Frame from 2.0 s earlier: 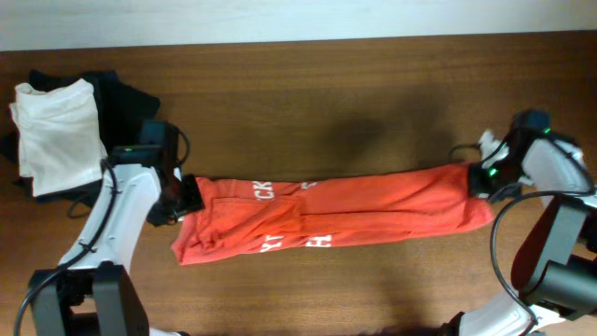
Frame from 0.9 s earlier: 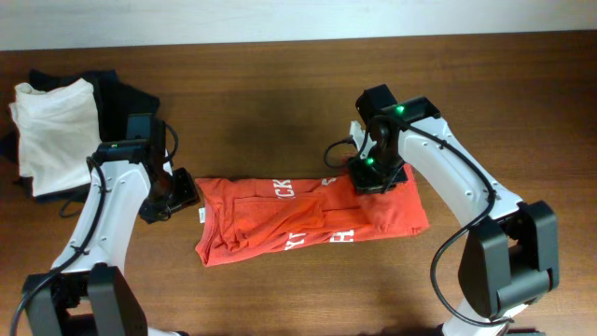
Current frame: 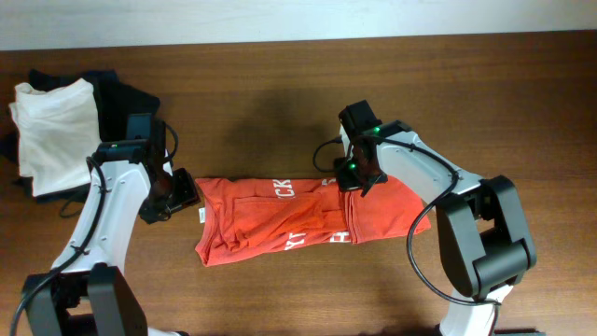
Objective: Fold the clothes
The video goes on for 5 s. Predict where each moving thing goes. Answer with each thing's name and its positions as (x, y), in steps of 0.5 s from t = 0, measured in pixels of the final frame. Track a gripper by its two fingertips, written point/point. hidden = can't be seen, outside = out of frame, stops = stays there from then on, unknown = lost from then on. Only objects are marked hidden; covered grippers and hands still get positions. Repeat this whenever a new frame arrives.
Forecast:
red T-shirt with white lettering: (311, 215) (311, 214) (311, 212) (306, 211) (283, 206) (277, 203) (291, 203) (296, 203) (300, 203) (310, 197) (324, 189)
robot's left gripper: (167, 215)/(194, 204) (167, 215)/(194, 204) (185, 216)/(218, 207) (223, 232)/(238, 227) (181, 206)/(181, 206) (259, 185)/(260, 185) (306, 196)/(309, 196) (318, 198)/(337, 202) (254, 148)/(274, 149) (241, 193)/(258, 195) (263, 148)/(293, 149)
robot's right gripper: (348, 185)/(348, 185) (338, 184)/(342, 183) (375, 179)/(401, 180) (376, 180)/(403, 182) (421, 177)/(450, 181) (429, 179)/(459, 184) (429, 180)/(459, 184) (429, 180)/(459, 184) (369, 186)/(393, 186) (327, 232)/(346, 227) (377, 168)/(407, 163)

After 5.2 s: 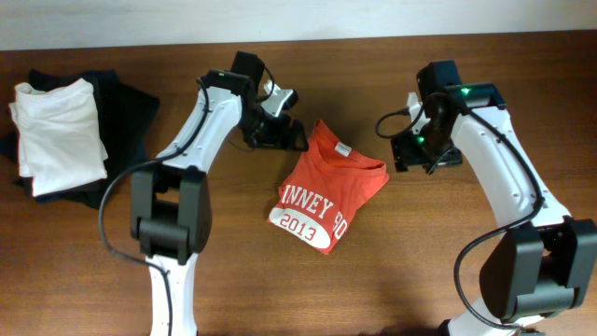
red T-shirt with white lettering: (326, 187) (326, 184) (140, 91) (56, 115) (46, 119) stops
robot's left gripper: (282, 145)/(309, 147) (318, 163)/(318, 163) (131, 71)/(132, 71) outside/(19, 89) (95, 69)/(137, 56) (171, 164)/(220, 163) (111, 230)/(176, 228) (115, 276)/(179, 274) stops
robot's right gripper: (398, 167)/(431, 164) (405, 172)/(439, 169) (430, 171)/(464, 172) (430, 173)/(465, 174) (412, 162)/(456, 166) (414, 183)/(459, 189) (437, 217)/(490, 215) (440, 215)/(495, 213) (427, 199)/(481, 193) (419, 205)/(469, 201) (419, 205)/(469, 201)

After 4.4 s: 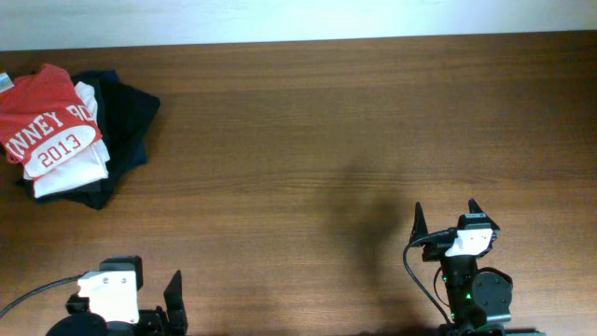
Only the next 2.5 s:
robot's left gripper: (115, 276)/(179, 274) (115, 276)/(179, 274) (130, 248)/(188, 245) (143, 208)/(196, 204) (156, 213)/(207, 214) (156, 213)/(207, 214)

